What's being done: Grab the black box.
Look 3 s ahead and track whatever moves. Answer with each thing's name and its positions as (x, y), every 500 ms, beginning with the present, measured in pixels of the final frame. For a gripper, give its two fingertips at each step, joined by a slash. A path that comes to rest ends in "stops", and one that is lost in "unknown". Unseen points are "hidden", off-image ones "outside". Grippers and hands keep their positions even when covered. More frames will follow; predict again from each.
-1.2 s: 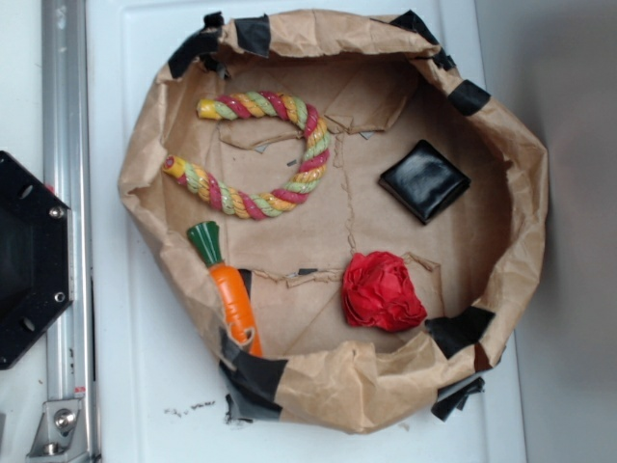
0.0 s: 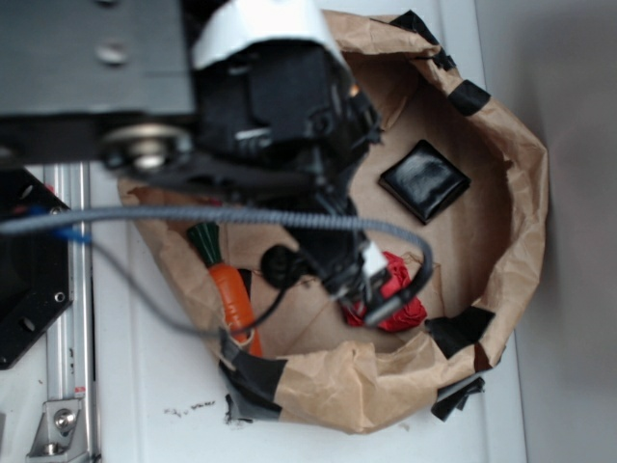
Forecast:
red crumpled paper ball: (383, 291) (383, 291) (383, 291) (383, 291) (383, 291) (383, 291) (384, 304)
robot gripper: (357, 287)/(287, 145) (365, 272)/(298, 130) (391, 257)/(342, 127) (423, 238)/(392, 124) (453, 220)/(422, 127) (451, 238)/(428, 156) (413, 249)/(395, 179)

